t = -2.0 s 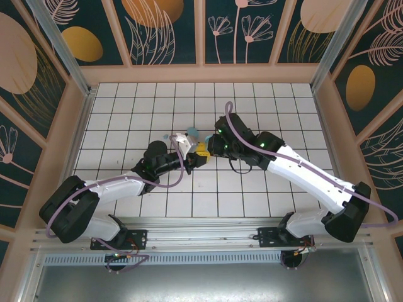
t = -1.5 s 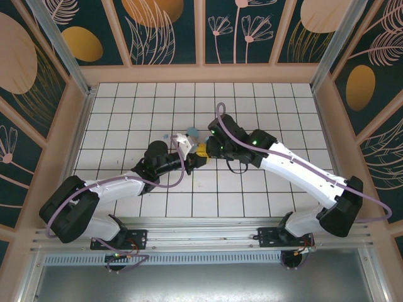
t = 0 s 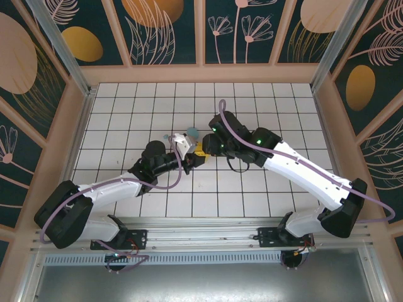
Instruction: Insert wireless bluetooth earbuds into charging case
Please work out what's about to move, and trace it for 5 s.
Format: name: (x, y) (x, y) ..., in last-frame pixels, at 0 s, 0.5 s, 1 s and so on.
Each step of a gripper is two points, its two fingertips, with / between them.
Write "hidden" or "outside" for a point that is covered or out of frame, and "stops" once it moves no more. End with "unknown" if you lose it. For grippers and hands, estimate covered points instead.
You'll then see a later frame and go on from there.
light blue earbud charging case: hidden hidden (210, 150) (210, 152) (211, 148) (211, 145) (216, 140) (240, 139) (255, 151) stops
robot's left gripper: (207, 148)/(209, 151) (205, 149)/(207, 153) (205, 153)/(207, 158) (205, 153)/(207, 157) (205, 148)/(207, 153) (206, 146)/(207, 150) (204, 143)/(207, 150) (187, 135)/(201, 149) (170, 146)/(189, 156) (164, 142)/(186, 148) (150, 138)/(173, 141)
robot's right gripper: (204, 143)/(213, 143) (206, 130)/(215, 130) (210, 129)/(213, 129) (212, 141)/(214, 141) (223, 140)/(231, 141) (207, 139)/(215, 142) (208, 137)/(210, 138) (240, 133)/(243, 135) (256, 145)/(258, 148) (253, 139)/(261, 145) (244, 129)/(256, 132)

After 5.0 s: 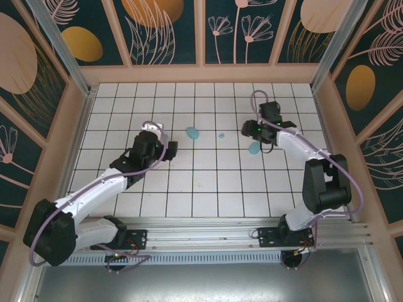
light blue earbud charging case: (193, 133) (193, 133) (193, 133) hidden hidden hidden hidden hidden hidden hidden (199, 162)
robot's left gripper: (150, 138)/(173, 141) (161, 149)/(182, 151) (160, 148)/(181, 150) (156, 146)/(177, 148) (154, 147)/(175, 149) (160, 147)/(178, 150) (165, 150)/(182, 154) (164, 153)/(181, 157) (163, 151)/(180, 156) (173, 145)/(185, 162) (187, 147)/(191, 171)
robot's right gripper: (245, 129)/(257, 132) (192, 124)/(204, 122) (186, 128)/(196, 125) (186, 133)/(194, 130) (186, 136)/(193, 132) (192, 146)/(198, 142) (197, 164)/(206, 158) (197, 166)/(206, 160) (204, 170)/(209, 166) (202, 169)/(204, 162) (199, 168)/(200, 160)

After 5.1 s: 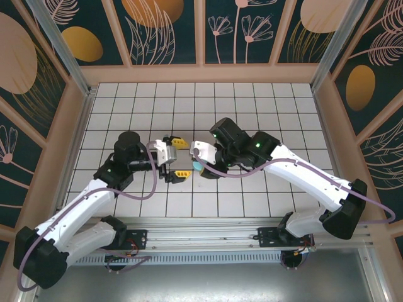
light blue earbud charging case: (198, 164) (197, 165) (196, 164) (195, 156) (194, 148) (195, 145) stops
robot's left gripper: (189, 147)/(192, 171) (196, 154)/(196, 174) (199, 158)/(199, 172) (197, 155)/(198, 163) (189, 143)/(192, 151) (191, 142)/(194, 149) (191, 141)/(194, 149) (189, 135)/(196, 153) (195, 144)/(198, 157) (195, 140)/(198, 154) (195, 140)/(198, 154)
robot's right gripper: (200, 170)/(200, 162) (198, 173)/(199, 164) (198, 172)/(198, 163) (201, 160)/(206, 142) (219, 127)/(235, 120) (198, 138)/(206, 138) (195, 145)/(198, 145) (196, 145)/(198, 146) stops

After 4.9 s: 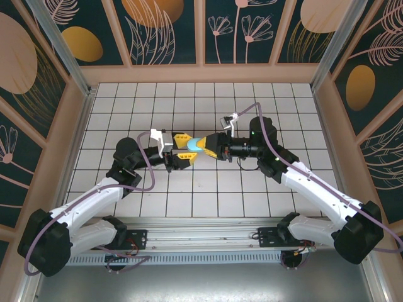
robot's right gripper: (199, 144)/(200, 146) (199, 145)/(200, 147) (199, 145)/(200, 147) (198, 145)/(199, 147) (198, 145)/(199, 147) (216, 132)/(223, 132) (194, 153)/(205, 145) (195, 151)/(206, 143) (197, 136)/(209, 128) (198, 136)/(209, 129) (200, 140)/(210, 133)

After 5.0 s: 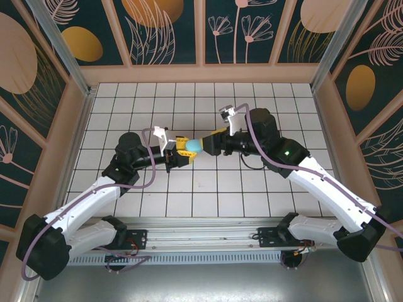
light blue earbud charging case: (195, 146) (196, 147) (196, 147) (197, 145) (199, 145) (200, 145) (200, 144) (201, 142) stops
robot's left gripper: (194, 145)/(196, 152) (195, 147)/(196, 154) (195, 146)/(197, 153) (197, 148)/(198, 155) (198, 147)/(200, 154) (200, 147)/(201, 153) (199, 146)/(201, 152) (200, 146)/(202, 151) (202, 143)/(204, 148) stops
robot's right gripper: (200, 140)/(210, 133) (200, 154)/(209, 142) (198, 152)/(207, 141) (201, 139)/(211, 131) (203, 139)/(212, 134) (204, 140)/(214, 135) (201, 137)/(210, 133) (201, 138)/(211, 135) (204, 137)/(213, 134) (207, 132)/(217, 129) (204, 129)/(213, 127)

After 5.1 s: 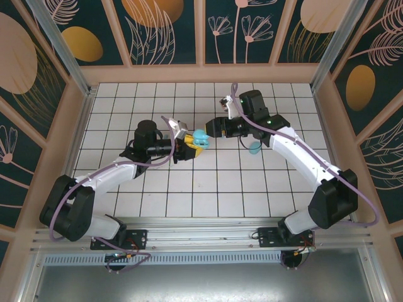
robot's left gripper: (201, 143)/(203, 148) (201, 143)/(202, 148) (200, 143)/(202, 148) (196, 142)/(199, 148) (193, 139)/(195, 145) (195, 144)/(197, 150) stops
robot's right gripper: (204, 129)/(213, 127) (206, 127)/(216, 125) (217, 138)/(228, 136) (216, 136)/(225, 136) (217, 132)/(223, 131) (200, 146)/(207, 137) (197, 151)/(204, 141) (198, 130)/(208, 123) (198, 132)/(207, 125) stops

